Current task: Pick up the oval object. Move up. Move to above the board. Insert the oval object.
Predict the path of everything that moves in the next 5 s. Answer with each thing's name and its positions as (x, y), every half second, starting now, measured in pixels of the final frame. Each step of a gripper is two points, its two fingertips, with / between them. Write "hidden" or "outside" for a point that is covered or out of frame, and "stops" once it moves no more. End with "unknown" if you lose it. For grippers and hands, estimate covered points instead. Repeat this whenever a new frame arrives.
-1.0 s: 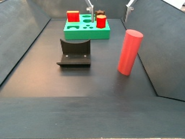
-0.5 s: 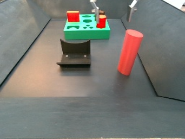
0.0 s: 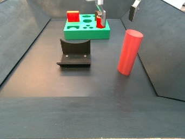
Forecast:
red oval peg: (130, 52) (130, 52) (130, 52) (130, 50) (131, 44) (133, 38) (134, 29) (136, 17) (133, 8) (121, 5) (110, 2)
gripper: (105, 25)/(129, 21) (118, 39)/(137, 31) (126, 43)/(137, 38) (128, 43)/(135, 38) (128, 41)/(136, 37) (130, 32)/(138, 28) (134, 13)/(143, 10) outside outside outside outside

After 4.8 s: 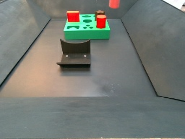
red oval peg: (114, 3) (104, 1) (102, 1) (101, 0) hidden hidden hidden (95, 2) (92, 2) (88, 3) (87, 5)

